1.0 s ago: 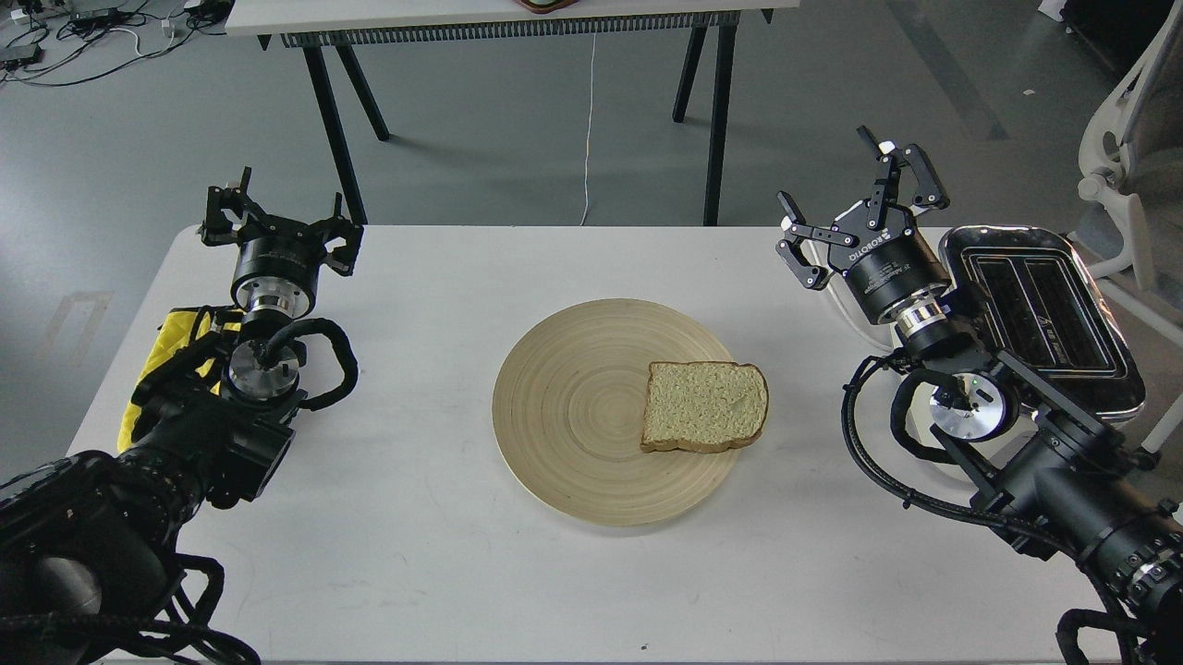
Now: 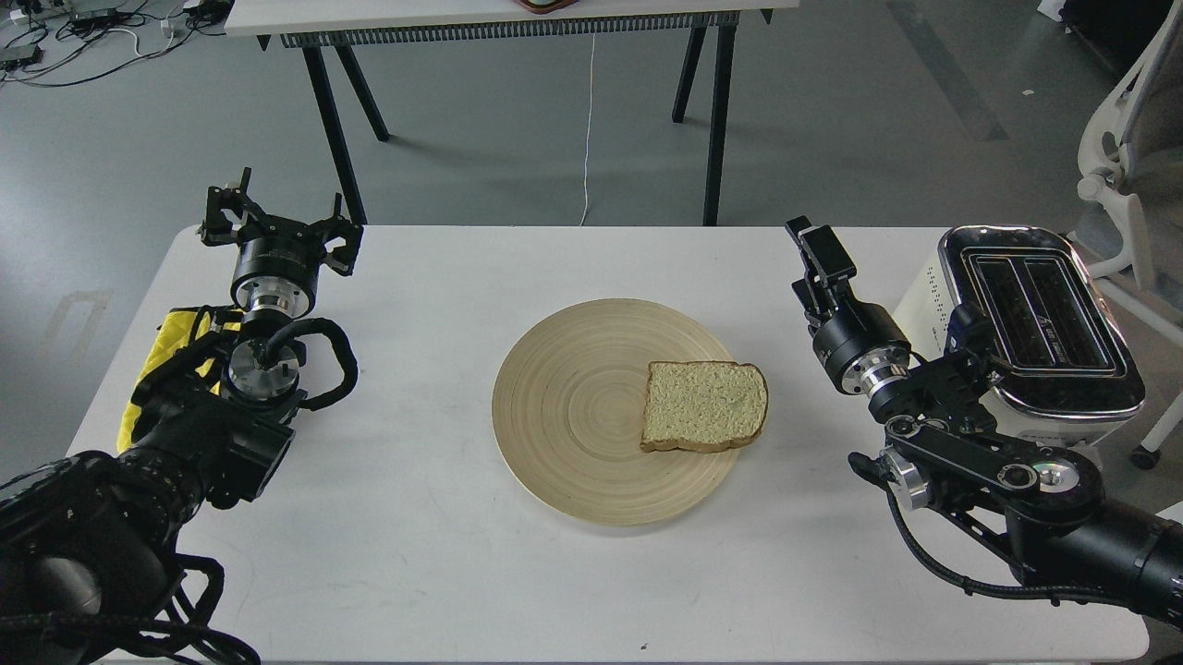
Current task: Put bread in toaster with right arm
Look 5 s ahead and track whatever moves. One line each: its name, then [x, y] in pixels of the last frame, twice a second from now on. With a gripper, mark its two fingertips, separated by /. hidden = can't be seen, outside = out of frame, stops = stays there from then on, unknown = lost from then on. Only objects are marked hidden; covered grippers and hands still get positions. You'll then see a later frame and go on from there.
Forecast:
slice of bread: [704, 406] [704, 406] [704, 406] [703, 406] [707, 363] [996, 160] [1133, 236] [1107, 269] [1083, 295] [1040, 310] [1031, 308]
robot's right gripper: [796, 220]/[799, 276] [763, 360]/[787, 406] [753, 388]/[767, 412] [759, 396]/[759, 397] [758, 354]/[758, 355] [1047, 135]/[1047, 136] outside outside [1146, 278]/[1150, 282] [1088, 247]/[1127, 296] [1034, 45]/[1005, 129]

